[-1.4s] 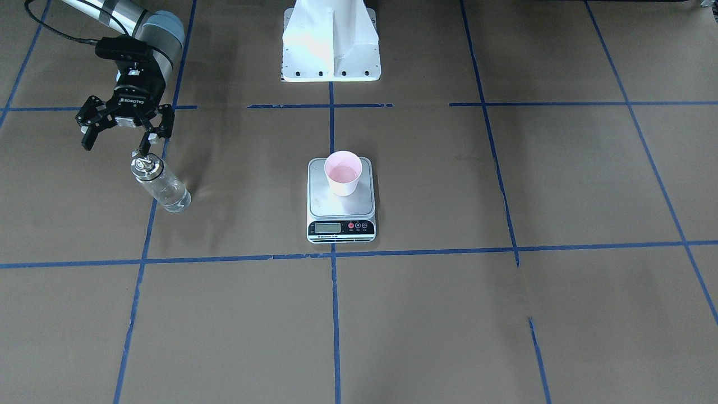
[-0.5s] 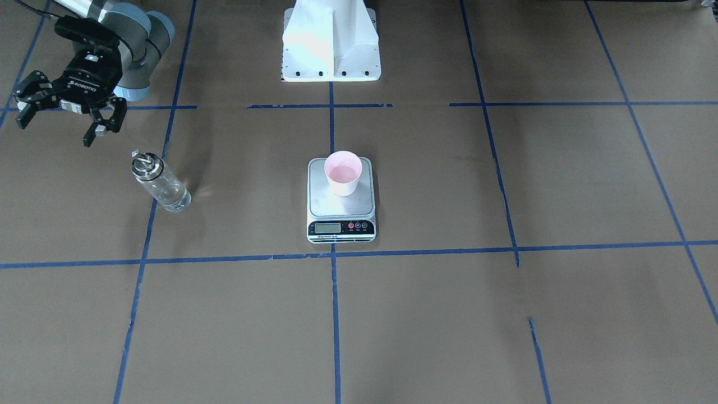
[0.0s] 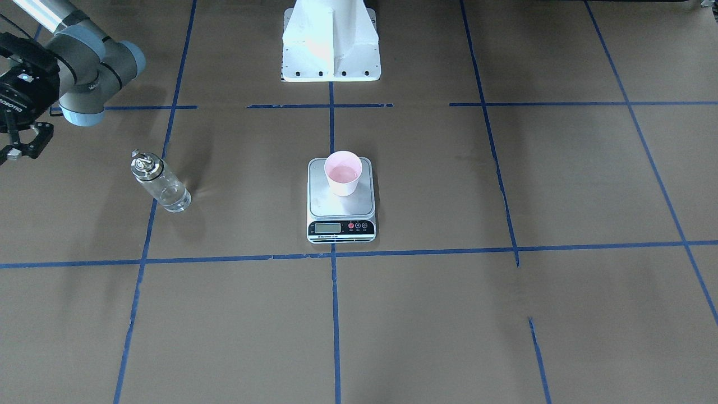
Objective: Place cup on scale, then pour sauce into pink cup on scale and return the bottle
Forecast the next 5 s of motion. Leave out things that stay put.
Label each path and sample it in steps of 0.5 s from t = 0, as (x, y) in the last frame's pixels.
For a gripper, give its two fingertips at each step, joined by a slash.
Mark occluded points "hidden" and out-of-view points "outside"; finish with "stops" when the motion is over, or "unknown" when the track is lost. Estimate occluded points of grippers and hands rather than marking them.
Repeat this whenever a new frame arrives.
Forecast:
black two-finger gripper: (0, 144)/(0, 165) outside outside outside outside outside (6, 27)/(9, 61) (26, 2)/(41, 44) (56, 0)/(67, 40) (71, 0)/(80, 40) (82, 0)/(90, 40)

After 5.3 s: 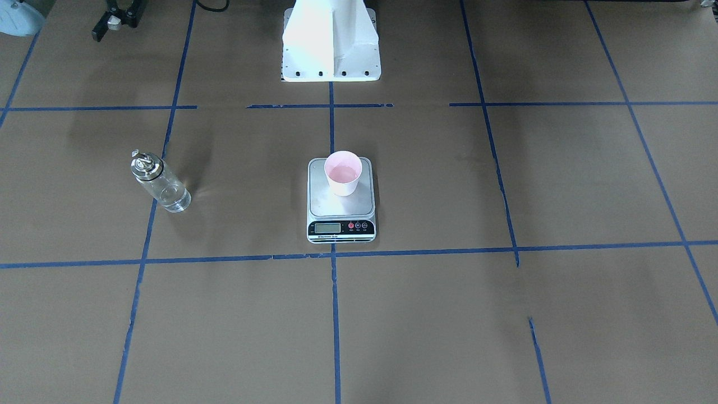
black two-finger gripper: (90, 0)/(96, 40) (97, 0)/(104, 42) (102, 0)/(110, 43) (91, 0)/(101, 46) (80, 0)/(92, 49) (73, 0)/(86, 44) (67, 0)/(81, 38) (45, 20)/(67, 70) (23, 41)/(52, 102) (0, 62)/(38, 133) outside

